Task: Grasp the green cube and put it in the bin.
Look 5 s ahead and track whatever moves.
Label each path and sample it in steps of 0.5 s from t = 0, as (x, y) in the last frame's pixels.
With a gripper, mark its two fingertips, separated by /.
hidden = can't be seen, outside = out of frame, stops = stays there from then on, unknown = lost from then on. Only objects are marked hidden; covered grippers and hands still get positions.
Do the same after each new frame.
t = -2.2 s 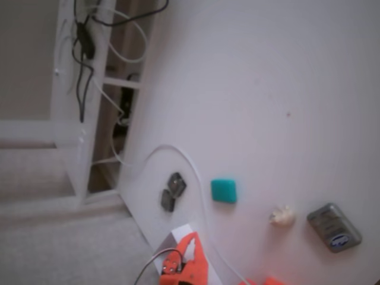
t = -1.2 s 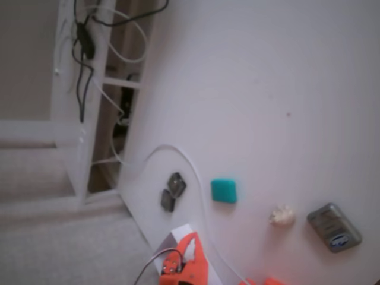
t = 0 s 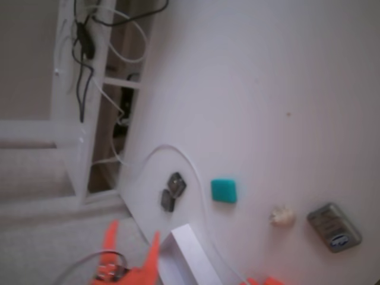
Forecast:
green cube: (224, 191) (224, 191) (224, 190) (224, 189) (223, 189) (222, 188) (205, 191) (179, 197) (147, 233) (149, 259) (161, 260)
orange gripper: (116, 221)/(158, 232) (164, 187)/(194, 216) (194, 171)/(219, 207) (213, 167)/(236, 201) (221, 173)/(236, 198) (220, 172)/(235, 196) (200, 179)/(213, 197) (169, 192)/(177, 201) (136, 238)/(142, 240) (126, 272)/(143, 266) (138, 271)/(154, 263)

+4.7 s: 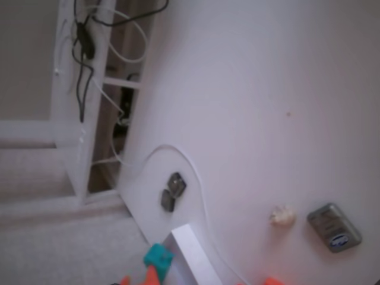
green cube: (159, 261) (162, 259) (166, 262) (175, 268) (185, 268) (185, 268) hidden hidden hidden hidden hidden
orange gripper: (128, 277)/(151, 266) (145, 267)/(156, 262) (156, 266)/(160, 263) (152, 277)/(160, 269) (131, 271)/(152, 254) (126, 252)/(151, 234) (155, 248)/(172, 237) (184, 244)/(192, 239) (201, 242)/(205, 241) stops

